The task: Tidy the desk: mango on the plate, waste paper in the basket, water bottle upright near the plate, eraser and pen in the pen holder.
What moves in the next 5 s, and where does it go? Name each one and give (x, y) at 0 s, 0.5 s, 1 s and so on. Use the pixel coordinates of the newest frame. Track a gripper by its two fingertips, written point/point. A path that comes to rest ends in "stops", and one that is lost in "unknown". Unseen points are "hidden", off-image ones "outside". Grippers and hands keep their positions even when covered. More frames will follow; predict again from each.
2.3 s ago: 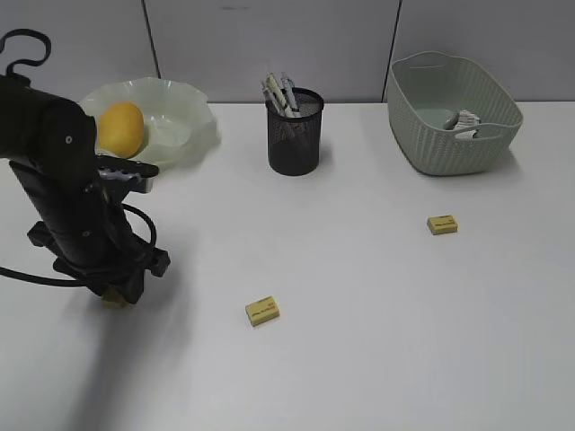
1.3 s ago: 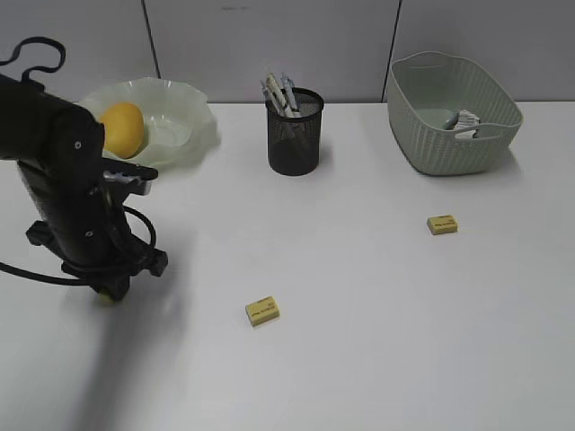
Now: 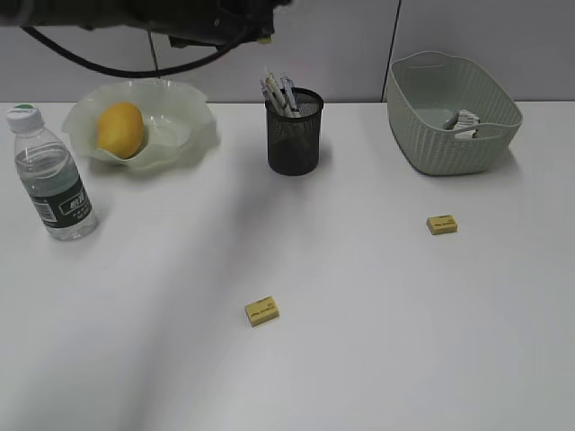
yellow eraser: (263, 37) hidden hidden (302, 133) stops
robot's left gripper: (260, 28)/(268, 25) (281, 66)/(289, 63) (288, 84)/(299, 81) (286, 79)/(313, 72) (263, 60)/(294, 60) (173, 116)/(203, 126) (116, 100)/(151, 111) outside outside stops
robot's right gripper: outside outside outside outside outside outside outside outside outside (474, 227)/(516, 213) (453, 208)/(494, 197)

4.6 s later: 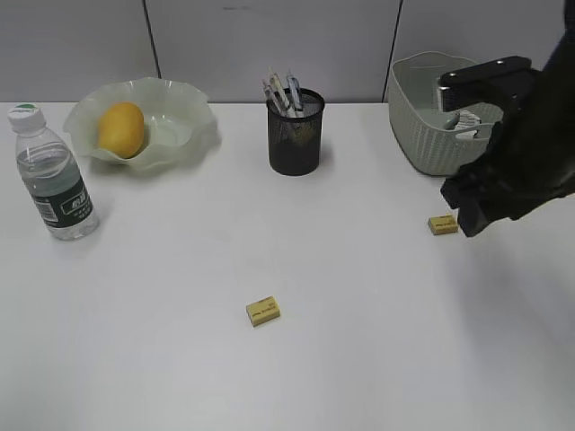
robot's right gripper: (471, 225)/(512, 211) (449, 210)/(490, 198) (435, 229)/(473, 218) (429, 230)/(465, 219) (423, 226)/(458, 216) (426, 228)/(457, 220) (429, 230)/(457, 222) (425, 228)/(459, 220) (429, 227)/(464, 219) (433, 225)/(462, 219) (434, 232)/(463, 226)

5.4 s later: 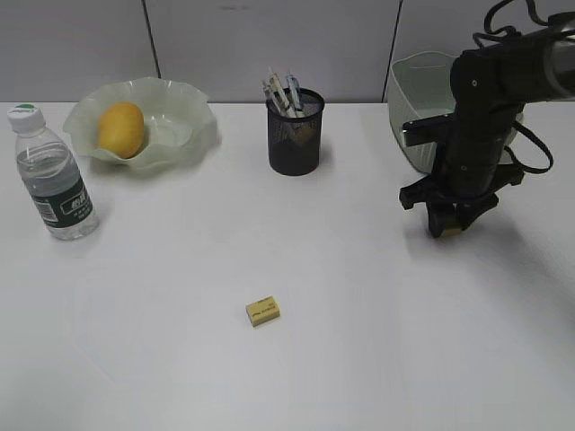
yellow eraser: (448, 228) (382, 144) (306, 88) (302, 95) hidden hidden hidden hidden hidden hidden hidden
robot's left gripper: outside outside outside outside outside outside outside (7, 224)/(47, 242) (115, 206)/(150, 227) (209, 236)/(235, 264) (246, 275)/(268, 317)
robot's right gripper: (437, 229)/(460, 224) (348, 93)/(371, 88) (295, 84)/(316, 83) (288, 89)/(310, 88) (283, 79)/(322, 75) (312, 113)/(349, 104) (342, 32)/(386, 22) (445, 62)/(500, 47) (570, 286)/outside outside outside

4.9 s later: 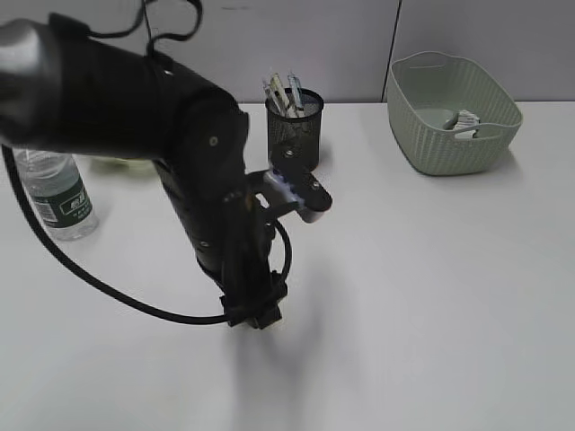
yellow eraser: hidden (262, 311) hidden (262, 311) (269, 273) hidden hidden hidden hidden hidden hidden
robot's left gripper: (236, 274)/(259, 316) (251, 281)/(270, 318) (250, 286)/(268, 321) (251, 289)/(268, 324) (253, 287)/(261, 302) (307, 81)/(319, 91) (292, 37)/(305, 40) (292, 91)/(304, 95) (282, 77)/(312, 85) (265, 57)/(298, 66) (218, 73)/(257, 80)

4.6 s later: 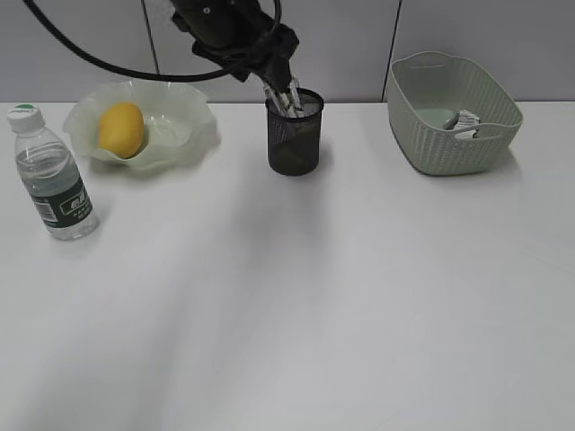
robot's left gripper: (250, 71)/(283, 81) (214, 56)/(255, 60) (117, 73)/(163, 83) outside outside stops

